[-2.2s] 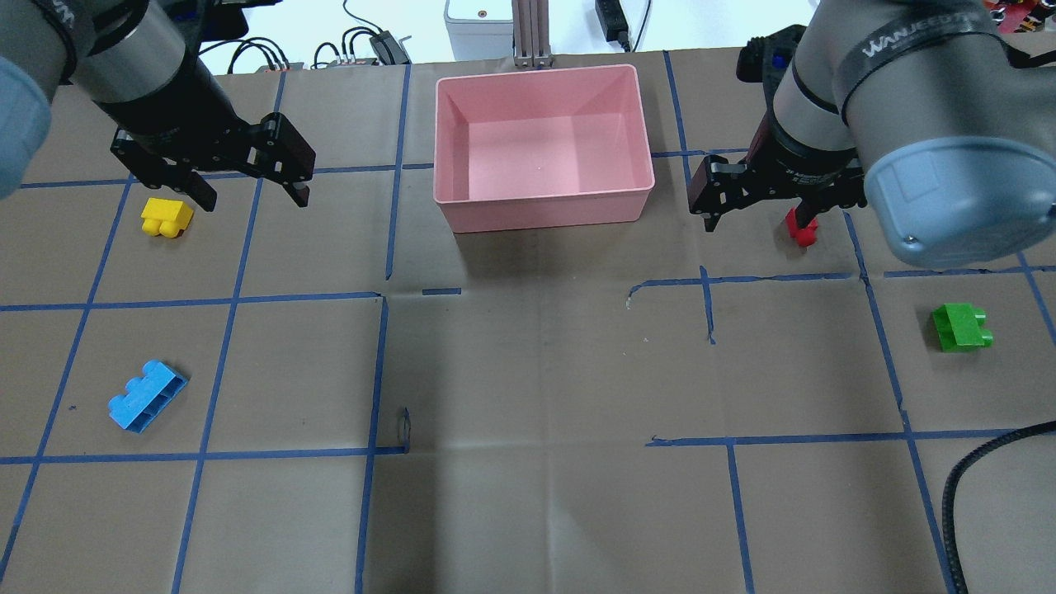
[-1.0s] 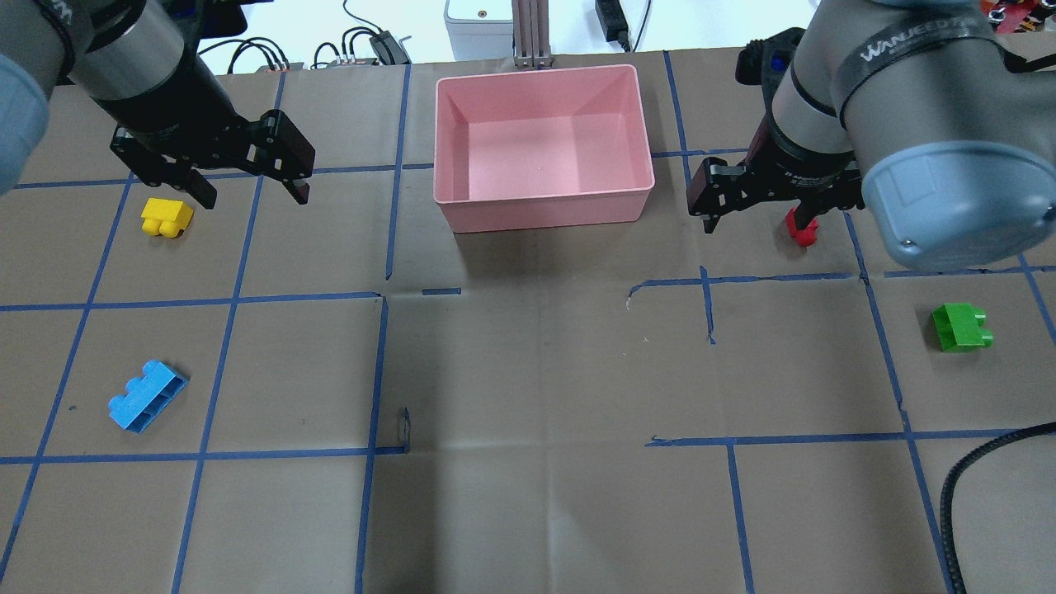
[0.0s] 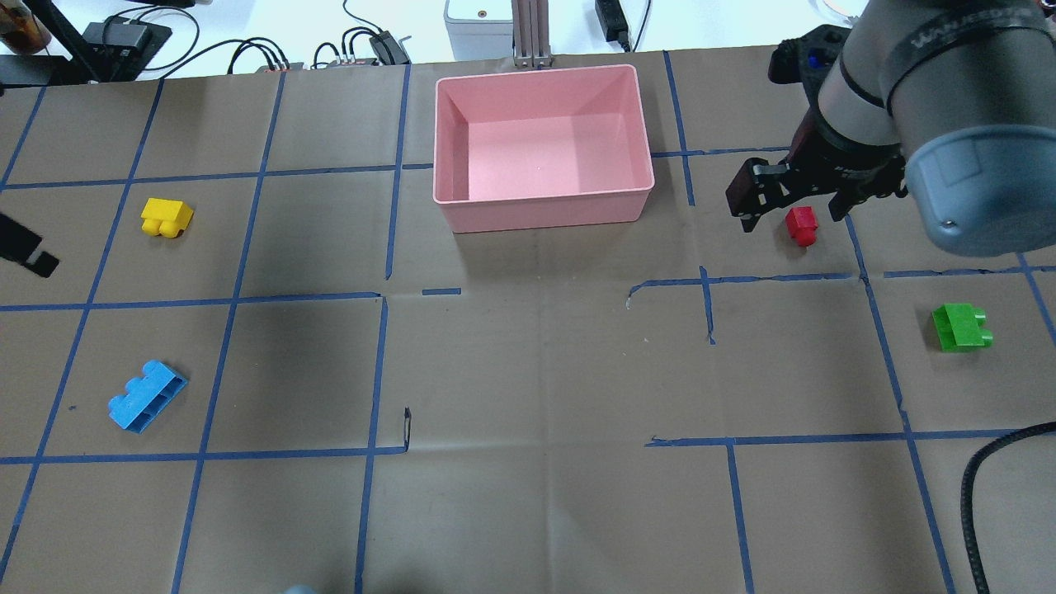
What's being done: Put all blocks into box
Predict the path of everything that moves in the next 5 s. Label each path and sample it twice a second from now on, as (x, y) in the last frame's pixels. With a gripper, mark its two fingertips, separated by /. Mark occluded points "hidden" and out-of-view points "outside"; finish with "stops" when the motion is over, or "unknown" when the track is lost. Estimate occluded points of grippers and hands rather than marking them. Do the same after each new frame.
blue block: (147, 396) (147, 396) (147, 396) (147, 396) (147, 396) (147, 396) (142, 391) (114, 356) (58, 268) (115, 183) (181, 137)
green block: (962, 327) (962, 327) (962, 327) (962, 327) (962, 327) (962, 327) (963, 328) (967, 328) (981, 309) (900, 169) (785, 119)
robot's left gripper: outside/(53, 270) outside/(7, 326) (25, 334)/(75, 354) (94, 360)/(138, 378) (128, 368)/(166, 390) (139, 374)/(174, 397) (145, 379)/(173, 398) (112, 346)/(140, 361) (50, 258)/(86, 261) (85, 174)/(125, 170) (170, 117)/(211, 111)
robot's right gripper: (751, 224)/(832, 215) (915, 216)/(996, 206) (969, 231)/(1045, 228) (948, 267)/(1016, 265) (946, 295)/(1013, 295) (932, 316)/(995, 316) (933, 328)/(996, 327) (942, 332)/(988, 331) (958, 311)/(1001, 311) (923, 183)/(966, 176) (723, 79)/(762, 74)

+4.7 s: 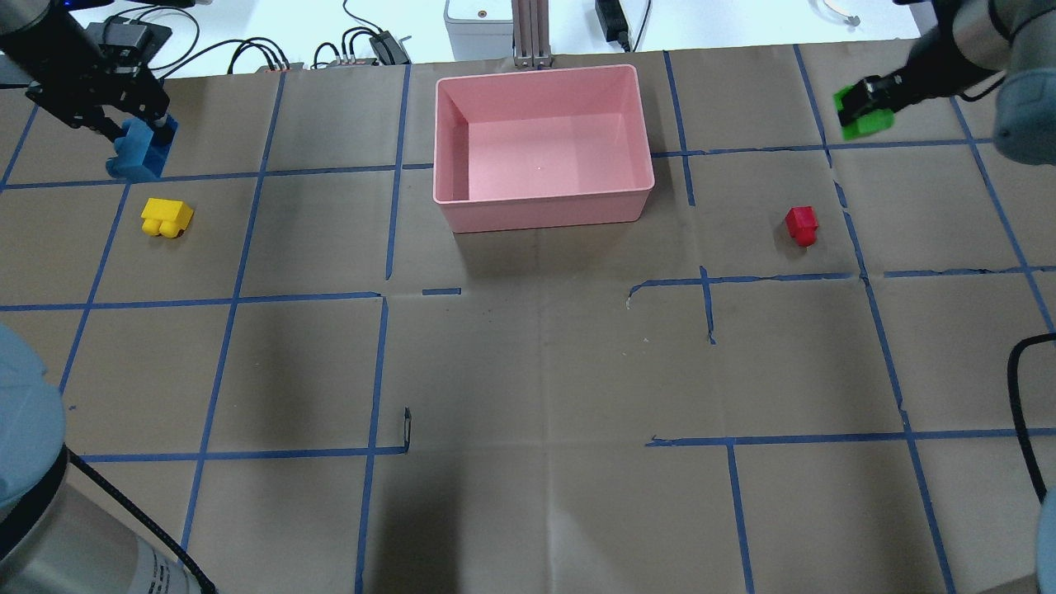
blue block: (142, 148) (209, 130) (275, 111) (350, 108) (454, 121) (513, 137) (514, 174) stops
green block: (863, 109) (730, 126) (598, 143) (537, 143) stops
red block: (802, 226) (802, 226) (802, 226) (802, 226) (802, 226) (802, 226) (802, 226) (802, 226) (802, 226) (805, 226) (825, 161)
robot's left gripper: (120, 148)/(161, 142) (206, 105)/(248, 97) (263, 102)/(305, 94) (323, 109)/(365, 100) (437, 120)/(476, 107) (493, 140)/(527, 126) (485, 128)/(537, 107) (407, 84)/(469, 63) (293, 96)/(365, 85) (137, 138)/(206, 135) (68, 144)/(115, 166)
robot's right gripper: (850, 124)/(891, 116) (637, 70)/(674, 69) (539, 86)/(578, 93) (538, 78)/(593, 88) (668, 63)/(726, 63) (773, 117)/(831, 109) (775, 202)/(831, 195) (778, 224)/(833, 217) (777, 230)/(833, 223) (791, 231)/(812, 229) (809, 169)/(832, 166)

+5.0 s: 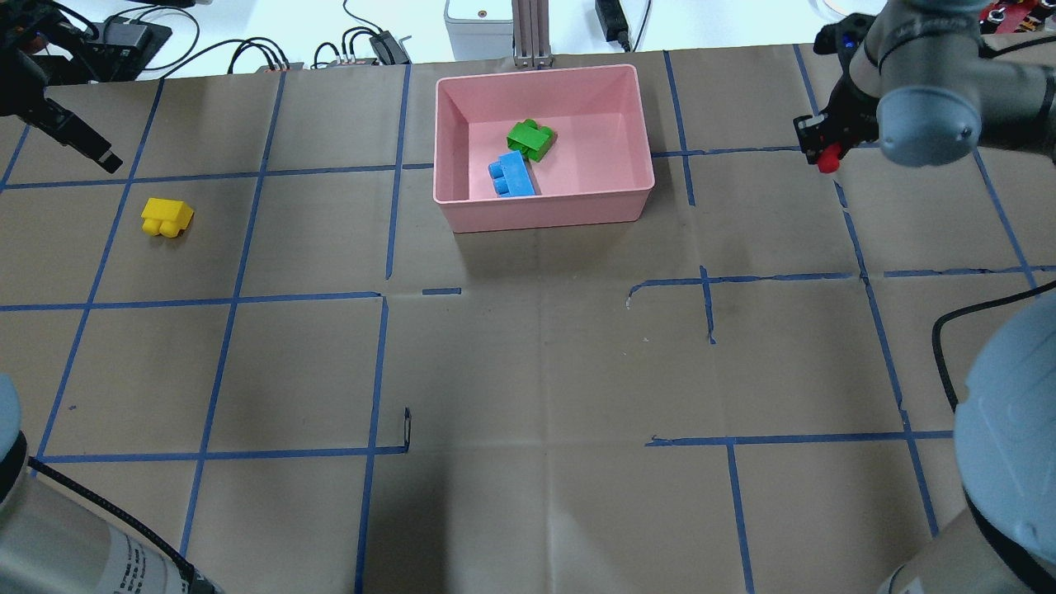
red block: (827, 155) (725, 76) (589, 88) (544, 133) (539, 158) (555, 173) stops
yellow block: (165, 216) (165, 216) (165, 216) (165, 216) (164, 218) (163, 221) (163, 223) (157, 217) (126, 185) (124, 137) (198, 102)
robot's left gripper: (68, 142)/(112, 167) (99, 144)/(102, 191) (131, 185)/(116, 231) (145, 191)/(133, 236) (162, 202)/(151, 248) (167, 209)/(156, 254) (165, 210)/(156, 251) (159, 207)/(152, 238) (126, 176)/(122, 210) (109, 130)/(120, 162) (184, 98)/(214, 117)
robot's right gripper: (808, 159)/(831, 155) (710, 68)/(734, 65) (556, 91)/(578, 92) (512, 107)/(544, 111) (506, 104)/(562, 111) (561, 78)/(627, 73) (660, 160)/(742, 151) (711, 253)/(795, 245) (711, 225)/(795, 217) (708, 224)/(791, 216) (705, 201)/(787, 193)

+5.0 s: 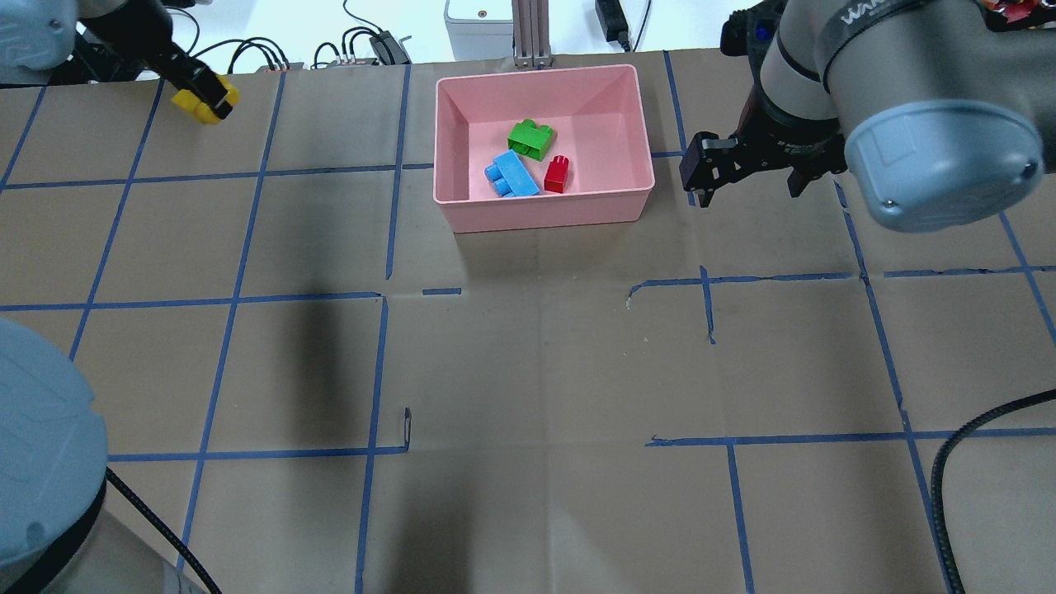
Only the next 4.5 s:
yellow block: (205, 99) (368, 88) (472, 122) (515, 162) stops
robot's left gripper: (196, 95)/(227, 113) (355, 91)/(395, 90) (467, 128)/(505, 120) (486, 138)/(533, 127) (449, 103)/(510, 86) (324, 103)/(395, 89) (241, 178)/(319, 166) (232, 195)/(312, 183) (213, 195)/(295, 187) (212, 194)/(295, 186)

